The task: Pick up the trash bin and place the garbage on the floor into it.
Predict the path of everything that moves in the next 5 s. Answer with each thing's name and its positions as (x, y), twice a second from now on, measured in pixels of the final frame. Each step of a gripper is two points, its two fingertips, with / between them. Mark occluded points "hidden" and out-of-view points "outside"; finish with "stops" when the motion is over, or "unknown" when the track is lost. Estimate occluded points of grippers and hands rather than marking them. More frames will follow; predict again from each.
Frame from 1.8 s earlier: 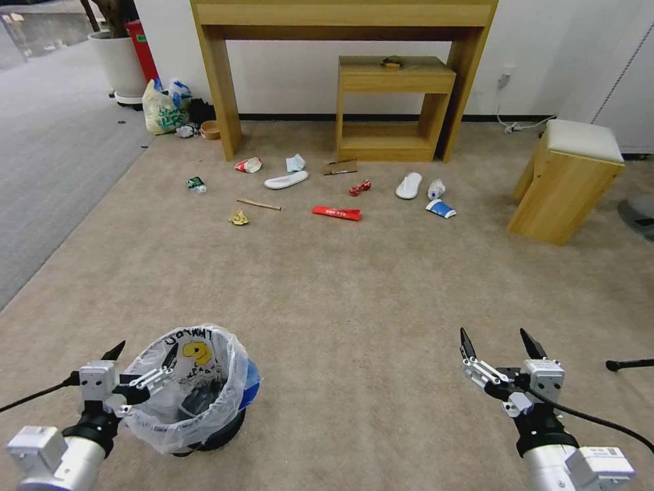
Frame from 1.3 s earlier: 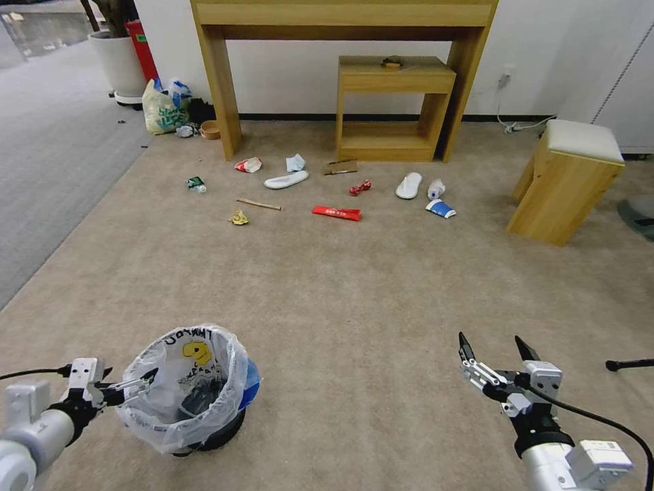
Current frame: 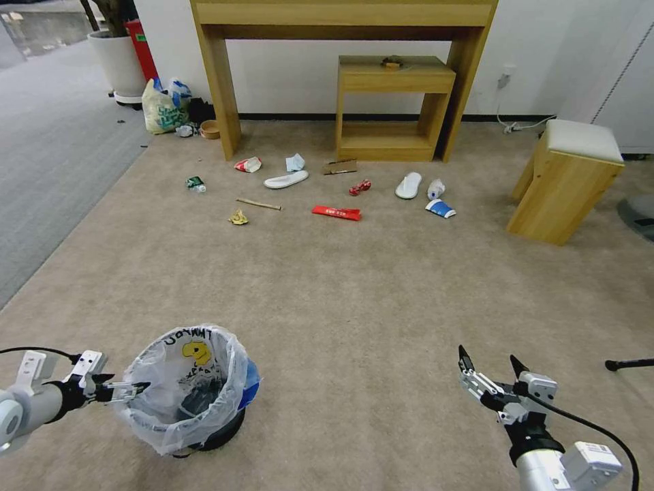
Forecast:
blue trash bin with plastic liner: (194, 391) (192, 396) (190, 402) (188, 407) (193, 390) (208, 390) (221, 410) (224, 410) (228, 410) (231, 412) (233, 412)
crumpled yellow wrapper: (239, 218) (239, 218) (239, 218) (239, 218) (239, 218) (239, 218) (239, 218) (240, 218) (244, 219) (257, 223) (266, 231)
long thin cardboard strip: (260, 205) (260, 205) (260, 205) (260, 205) (260, 205) (260, 205) (260, 205) (261, 205) (264, 205) (276, 209) (285, 215)
crushed plastic bottle with green label: (196, 185) (196, 185) (196, 185) (196, 185) (196, 185) (196, 185) (196, 185) (197, 185) (200, 186) (211, 189) (218, 195)
robot's left gripper: (111, 380)/(149, 387) (121, 382)/(158, 389) (137, 383)/(156, 387) (148, 386)/(149, 386) (155, 369)/(155, 369) (155, 367)/(155, 367) (167, 397)/(167, 397) (171, 398)/(171, 398) (176, 394)/(176, 394) (179, 394)/(179, 394) (181, 394)/(182, 394)
robot's right gripper: (513, 358)/(461, 348) (513, 361)/(463, 349) (516, 362)/(465, 350) (517, 362)/(466, 350) (517, 361)/(466, 349) (522, 351)/(471, 338) (519, 340)/(465, 332) (516, 329)/(460, 325) stops

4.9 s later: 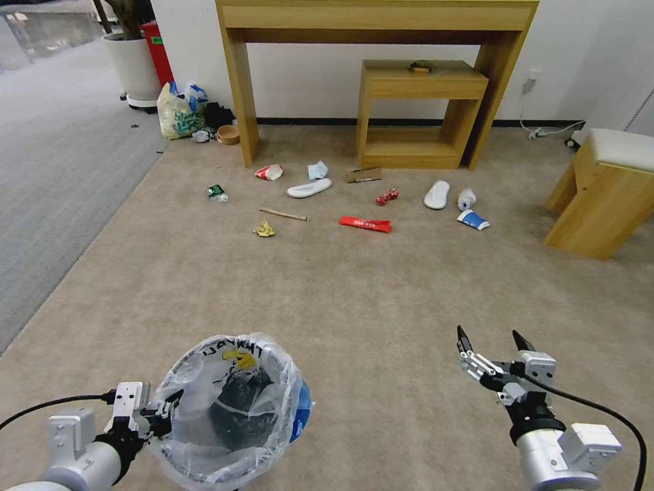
crumpled yellow wrapper: (265, 229) (273, 237) (283, 254) (294, 273) (314, 301) (340, 335) (366, 370) (380, 406) (387, 429) stops
long thin cardboard strip: (283, 214) (293, 222) (303, 236) (314, 253) (334, 275) (360, 304) (385, 333) (400, 363) (407, 381) stops
crushed plastic bottle with green label: (217, 193) (224, 199) (230, 212) (237, 226) (250, 246) (266, 270) (283, 294) (289, 319) (291, 333) stops
robot's right gripper: (515, 333)/(460, 328) (513, 335)/(459, 330) (513, 336)/(458, 331) (512, 337)/(457, 332) (511, 339)/(457, 334) (509, 341)/(455, 336) (508, 343)/(455, 339) (504, 347)/(451, 344) (480, 355)/(433, 359) (452, 400)/(414, 412) (439, 420)/(403, 432)

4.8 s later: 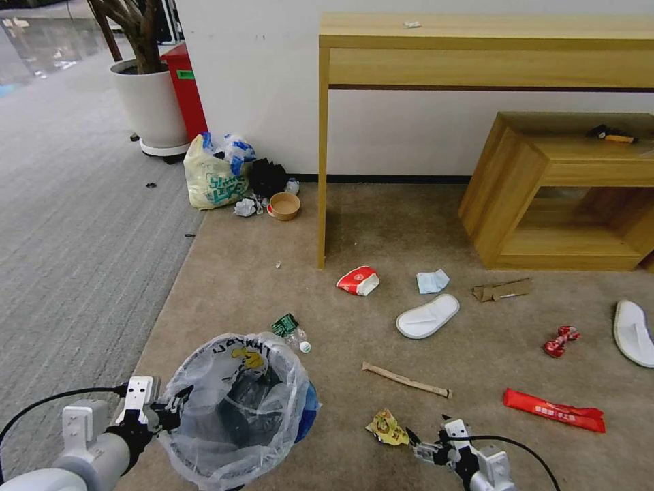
blue trash bin with plastic liner: (240, 410) (240, 412) (241, 412) (241, 411) (242, 410) (244, 407) (254, 396) (259, 384) (259, 378) stops
crumpled yellow wrapper: (387, 429) (387, 429) (387, 429) (388, 427) (391, 421) (394, 359) (370, 309) (303, 302) (265, 324) (256, 353) (265, 379)
robot's left gripper: (191, 390)/(191, 390) (191, 393)/(191, 393) (191, 392)/(192, 392) (192, 391)/(192, 391) (192, 389)/(193, 389) (195, 385)/(195, 385) (205, 375)/(205, 375) (216, 360)/(216, 360) (218, 355)/(218, 355) (223, 354)/(223, 354) (223, 353)/(224, 353)
robot's right gripper: (444, 418)/(408, 431) (425, 421)/(392, 433) (407, 424)/(385, 434) (395, 428)/(392, 429) (399, 423)/(399, 423) (402, 361)/(402, 361) (385, 314)/(384, 314) (316, 289)/(316, 290) (267, 324)/(267, 325) (259, 339)/(257, 344) (261, 319)/(246, 347)

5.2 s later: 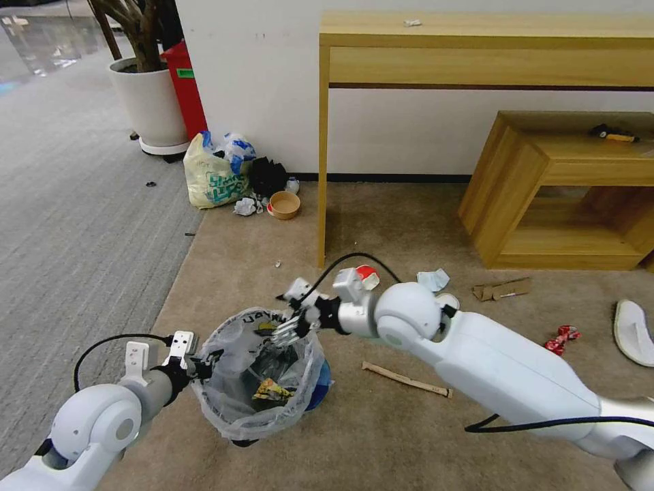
long thin cardboard strip: (407, 381) (407, 381) (407, 381) (407, 381) (407, 381) (407, 381) (407, 376) (409, 376) (407, 329) (365, 296) (298, 293)
robot's right gripper: (279, 298)/(257, 332) (357, 283)/(335, 315) (439, 344)/(415, 368) (434, 365)/(410, 385) (427, 373)/(407, 391) (422, 373)/(406, 387) (415, 375)/(407, 382) (413, 381)/(413, 381) (410, 339)/(410, 339) (380, 255)/(380, 255) (283, 270)/(283, 270)

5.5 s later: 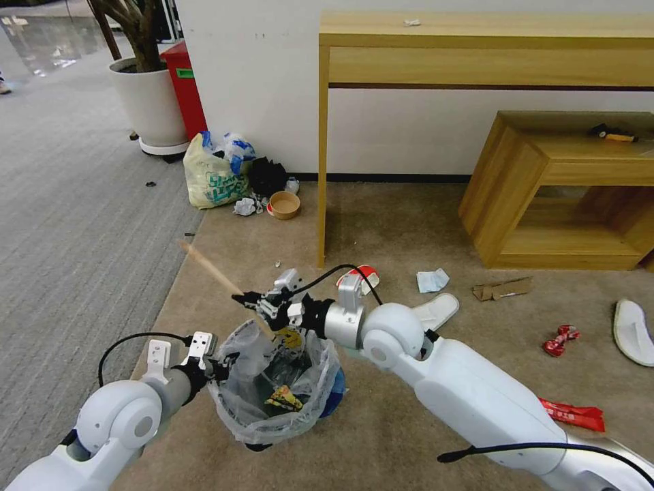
blue trash bin with plastic liner: (277, 382) (274, 378) (272, 375) (271, 375) (267, 374) (261, 375) (256, 377) (253, 380) (251, 382) stops
crumpled yellow wrapper: (284, 399) (283, 395) (281, 393) (280, 391) (275, 389) (270, 389) (266, 390) (264, 392) stops
long thin cardboard strip: (231, 289) (240, 321) (263, 354) (265, 390) (260, 389) (254, 390) (248, 391) (245, 394) (243, 396) stops
robot's left gripper: (237, 357)/(237, 357) (236, 353)/(236, 353) (233, 352)/(233, 352) (232, 352)/(232, 352) (225, 352)/(226, 352) (217, 352)/(218, 352) (214, 354)/(214, 354) (207, 355)/(208, 355) stops
robot's right gripper: (237, 294)/(237, 294) (238, 323)/(238, 323) (255, 324)/(240, 342) (286, 315)/(258, 347) (331, 280)/(300, 307) (411, 276)/(377, 293) (437, 311)/(400, 324) (433, 312)/(395, 324) (431, 314)/(394, 326) (429, 318)/(392, 329) (425, 324)/(388, 336)

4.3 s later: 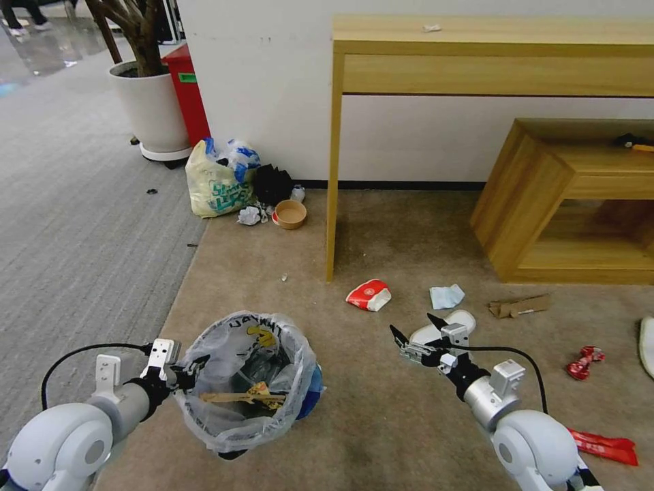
crushed plastic bottle with green label: hidden (320, 364) (335, 376) (338, 379) (339, 381) (339, 381) (340, 381) (340, 382) (342, 379) (354, 376) (373, 350)
robot's right gripper: (429, 316)/(392, 327) (427, 321)/(390, 332) (423, 328)/(387, 341) (412, 350)/(379, 365) (381, 380)/(351, 397) (365, 376)/(339, 396) (352, 383)/(327, 405) (351, 381)/(327, 400) (350, 383)/(336, 393) (353, 380)/(349, 383) (363, 366)/(362, 366)

